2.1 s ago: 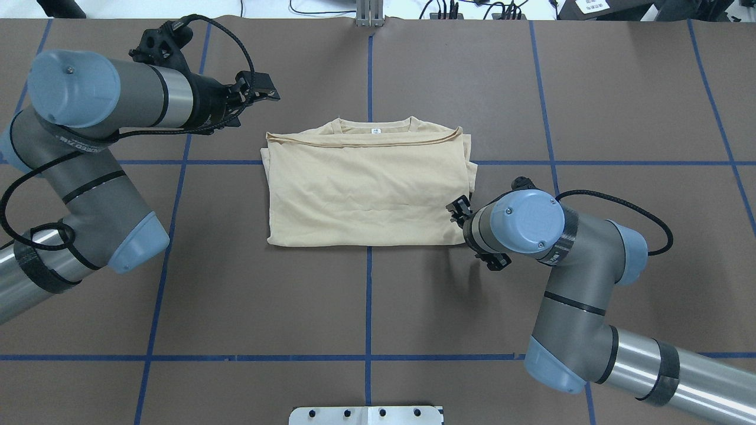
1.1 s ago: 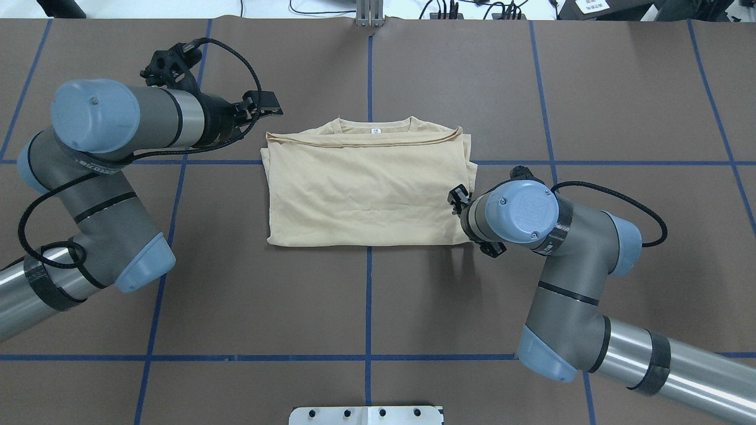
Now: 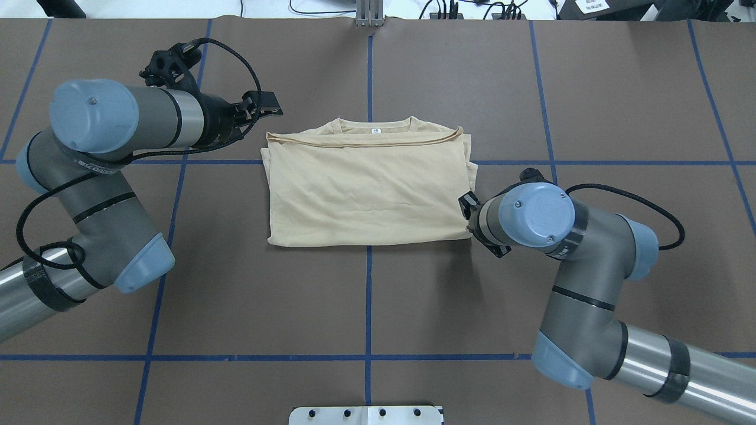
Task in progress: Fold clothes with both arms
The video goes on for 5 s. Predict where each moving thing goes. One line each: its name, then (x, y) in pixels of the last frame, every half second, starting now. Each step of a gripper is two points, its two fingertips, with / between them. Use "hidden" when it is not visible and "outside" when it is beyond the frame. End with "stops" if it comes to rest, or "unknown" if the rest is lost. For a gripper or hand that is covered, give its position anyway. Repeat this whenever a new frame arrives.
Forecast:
cream T-shirt: (370, 185) (406, 228) (432, 293) (437, 307) (437, 307) (437, 307) (437, 307) (437, 307) (437, 307) (437, 307) (433, 301)
robot's left gripper: (243, 132)/(279, 111) (253, 128)/(289, 105) (267, 142)/(303, 115) (276, 213)/(317, 189) (286, 274)/(324, 258) (292, 285)/(325, 272) (300, 284)/(327, 273) (306, 283)/(332, 273) (308, 284)/(332, 275) (309, 287)/(331, 279) (320, 285)/(321, 285)
robot's right gripper: (472, 228)/(473, 229) (492, 297)/(492, 298) outside (495, 404)/outside (468, 270)/(508, 305) (466, 227)/(503, 259) (469, 224)/(506, 255) stops

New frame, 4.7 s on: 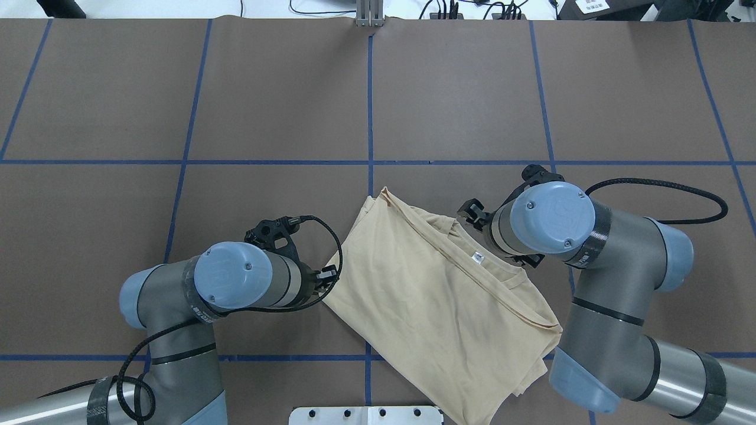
cream T-shirt: (437, 307) (431, 297) (385, 250) (360, 223) stops
robot's left gripper: (313, 290)/(328, 284) (316, 266)/(316, 266) (310, 163)/(311, 163) (303, 110)/(313, 108) (266, 118)/(299, 108) stops
robot's right gripper: (471, 223)/(508, 254) (470, 223)/(507, 253) (469, 223)/(505, 253) (443, 239)/(477, 272) (413, 288)/(439, 328) (405, 295)/(426, 337) (405, 292)/(422, 332) (406, 293)/(422, 331) (407, 298)/(418, 326) (407, 299)/(417, 324) (408, 303)/(412, 312)

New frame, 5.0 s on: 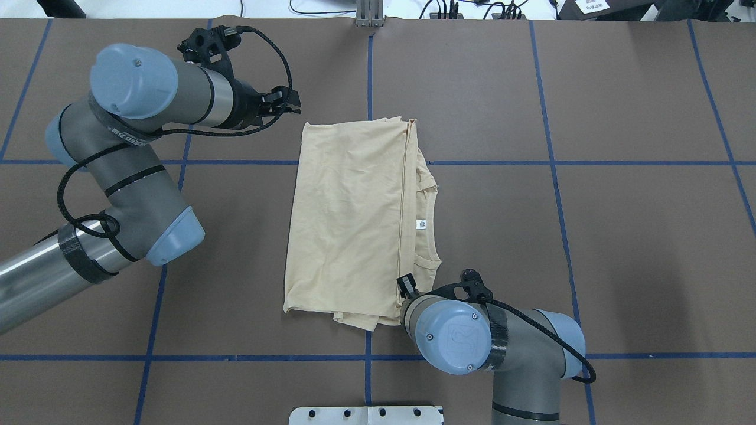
cream T-shirt: (360, 223) (363, 226) (366, 228) (370, 231) (375, 237) stops
robot's left gripper: (263, 119)/(297, 109) (263, 120)/(297, 110) (265, 125)/(299, 113) (268, 170)/(302, 151) (289, 250)/(326, 224) (292, 296)/(328, 269) (290, 315)/(324, 290) (295, 320)/(324, 299) (295, 324)/(323, 301) (301, 334)/(325, 313) (307, 343)/(327, 325)
robot's right gripper: (408, 302)/(413, 313) (410, 305)/(411, 308) (414, 309)/(415, 312) (432, 316)/(434, 319) (438, 324)/(440, 327) stops

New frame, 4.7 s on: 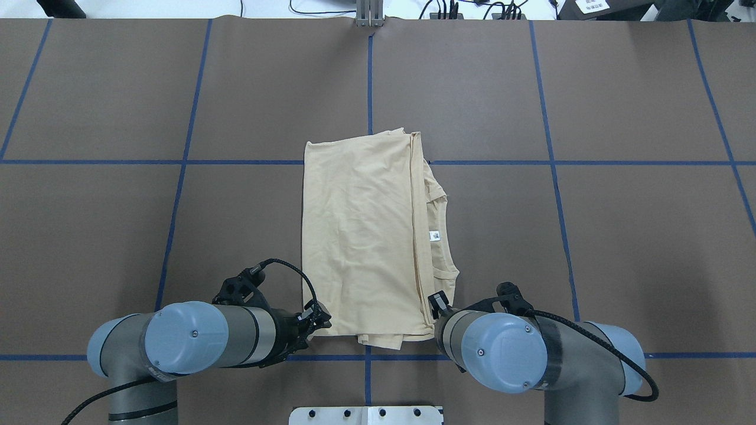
cream T-shirt: (376, 238) (376, 240) (377, 241) (374, 259) (374, 253) (374, 230) (366, 217) stops
robot's left gripper: (305, 340)/(328, 320) (307, 342)/(325, 327) (321, 338)/(322, 338) (319, 350)/(320, 349) (312, 297)/(313, 297) (301, 201)/(302, 201) (300, 169)/(301, 168) (295, 154)/(301, 150) (265, 138)/(293, 121) (171, 146)/(205, 149) (4, 147)/(42, 165)
robot's right gripper: (439, 325)/(441, 328) (439, 325)/(441, 328) (442, 325)/(443, 328) (450, 328)/(452, 332) (452, 282)/(453, 286) (432, 205)/(434, 208) (421, 176)/(424, 179) (412, 133)/(425, 150) (427, 88)/(456, 121) (524, 81)/(563, 103) (653, 92)/(699, 96)

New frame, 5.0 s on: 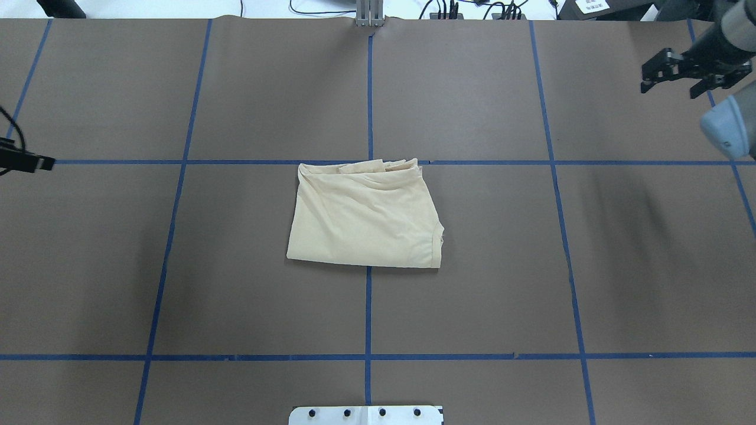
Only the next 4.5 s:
robot's left gripper: (12, 147)/(50, 164) outside outside outside outside outside outside outside outside outside
robot's right gripper: (647, 91)/(692, 95) outside outside outside outside stops

